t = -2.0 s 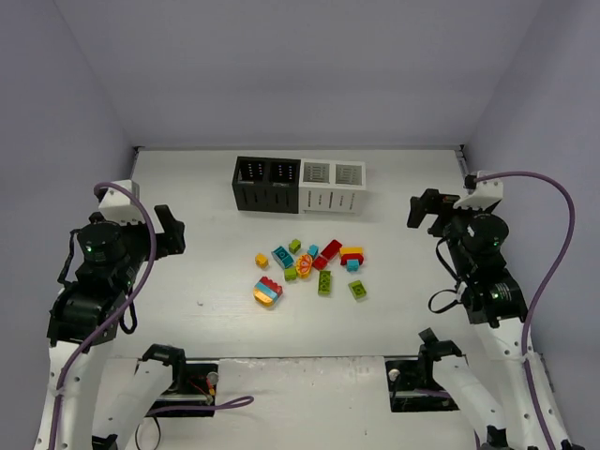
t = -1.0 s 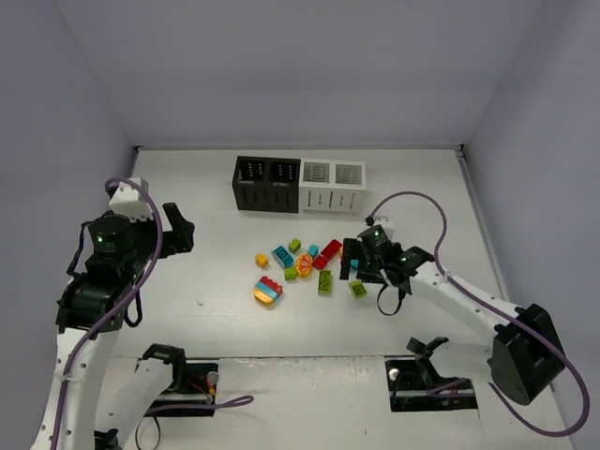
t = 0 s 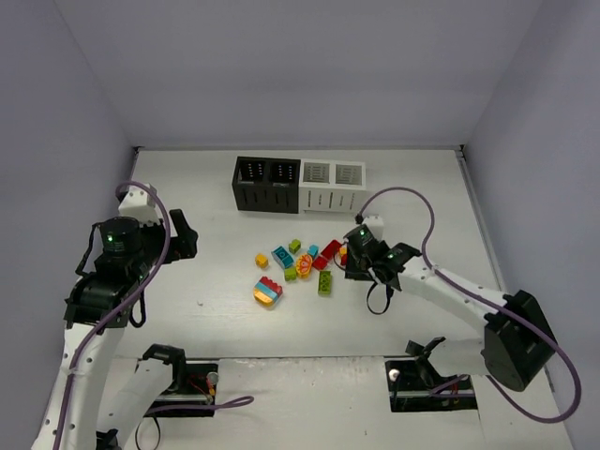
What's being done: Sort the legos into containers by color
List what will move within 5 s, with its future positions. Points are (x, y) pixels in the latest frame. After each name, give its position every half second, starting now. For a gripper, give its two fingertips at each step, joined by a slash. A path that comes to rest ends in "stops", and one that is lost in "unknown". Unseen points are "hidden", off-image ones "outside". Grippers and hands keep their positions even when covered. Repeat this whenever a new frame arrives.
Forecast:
long lime green brick: (324, 283) (324, 283) (324, 283) (324, 283) (324, 283) (323, 282) hidden hidden (352, 182) hidden (352, 182)
robot's left gripper: (164, 237)/(197, 234) (172, 245)/(204, 242) (178, 254)/(210, 252) (183, 253)/(214, 250) (187, 251)/(217, 248) stops
robot's right gripper: (348, 272)/(356, 272) (349, 176)/(356, 176) (335, 167)/(348, 167) (334, 191)/(354, 190) (320, 276)/(344, 275) (316, 281)/(322, 282) (333, 209)/(342, 210) (349, 165)/(357, 166) (336, 167)/(356, 167) (305, 206)/(316, 202) (281, 278)/(293, 269)

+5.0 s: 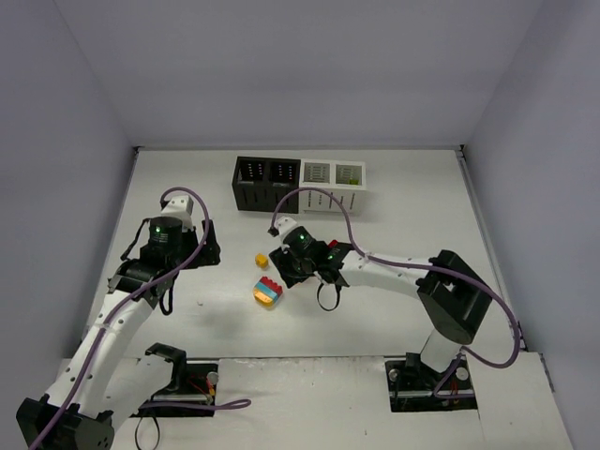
robot's right gripper: (283, 276)/(294, 267) (281, 278)/(293, 268) (285, 274)/(291, 269) (334, 168)/(343, 167) (345, 171)/(354, 171) (325, 172)/(341, 168) (295, 233)/(309, 225) (287, 255)/(300, 245) (291, 250)/(296, 245) (323, 179)/(330, 177) (341, 173)/(353, 171)

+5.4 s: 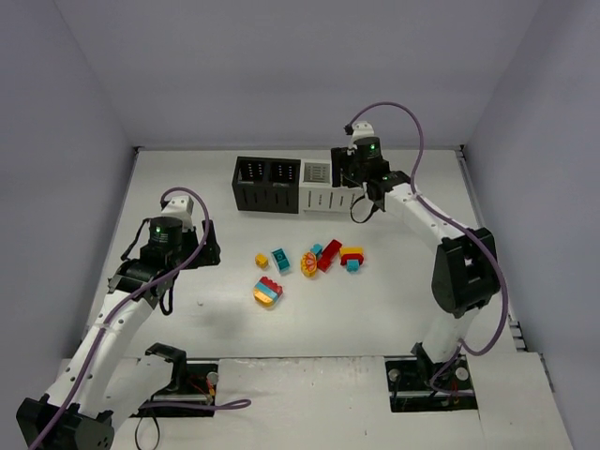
robot's right gripper: (332, 174)/(351, 172) (284, 237)/(302, 229) (274, 268)/(287, 261) (278, 232)/(285, 229) (308, 162)/(315, 160) (302, 174)/(322, 169) (300, 214)/(315, 209) (308, 246)/(322, 241) (313, 253)/(321, 251) (302, 195)/(311, 193) (308, 160)/(316, 158)

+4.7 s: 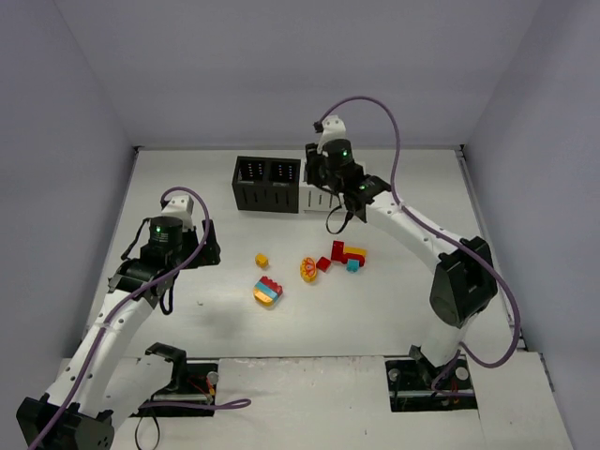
robot's left gripper: (188, 251)/(219, 249) (189, 251)/(219, 249) (210, 246)/(240, 247) (244, 247)/(267, 252) (260, 257)/(275, 261) (261, 260)/(268, 261) (249, 157)/(257, 157) (250, 167)/(260, 167) (251, 178)/(271, 180) (294, 245)/(316, 253) (302, 268)/(320, 271)
robot's right gripper: (307, 167)/(316, 165) (306, 170)/(316, 167) (308, 170)/(328, 165) (334, 192)/(356, 189) (342, 208)/(364, 206) (345, 211)/(366, 209) (350, 208)/(372, 206) (352, 213)/(374, 211) (356, 213)/(378, 212) (360, 213)/(382, 213) (363, 216)/(384, 217)

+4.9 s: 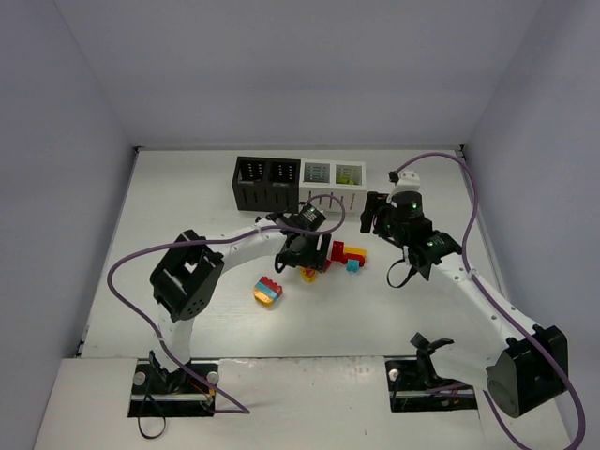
yellow oval brick with orange pattern: (308, 269) (297, 259) (250, 167) (249, 171) hidden hidden hidden hidden hidden hidden hidden
robot's left gripper: (302, 267)/(322, 271) (295, 255)/(305, 257) (246, 161)/(256, 161) (247, 167)/(260, 168) (252, 180)/(275, 183) (313, 250)/(331, 261) (318, 263)/(333, 272) (315, 241)/(320, 243) (281, 150)/(287, 151) (275, 169)/(295, 173) (304, 196)/(325, 202)
robot's right gripper: (362, 216)/(384, 217) (366, 218)/(387, 219) (367, 217)/(389, 218) (367, 218)/(389, 218) (367, 219)/(389, 220) (382, 213)/(403, 217) (390, 213)/(412, 218) stops

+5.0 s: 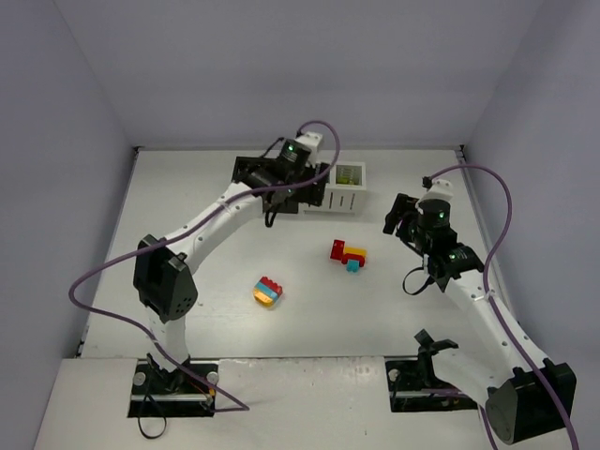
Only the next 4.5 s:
robot's left gripper: (301, 191)/(322, 197) (316, 239)/(336, 244) (324, 251)/(343, 256) (327, 251)/(346, 256) (333, 248)/(338, 250) (304, 188)/(310, 190) (274, 175)/(283, 177) (267, 173)/(287, 176) (239, 230)/(260, 233) (259, 278)/(279, 287)
robot's right gripper: (387, 217)/(409, 221) (387, 217)/(409, 221) (387, 218)/(408, 223) (386, 219)/(408, 224) (386, 220)/(408, 224) (386, 220)/(407, 224) (384, 221)/(405, 225) (372, 227)/(392, 228) (333, 238)/(350, 236) (329, 232)/(348, 229)

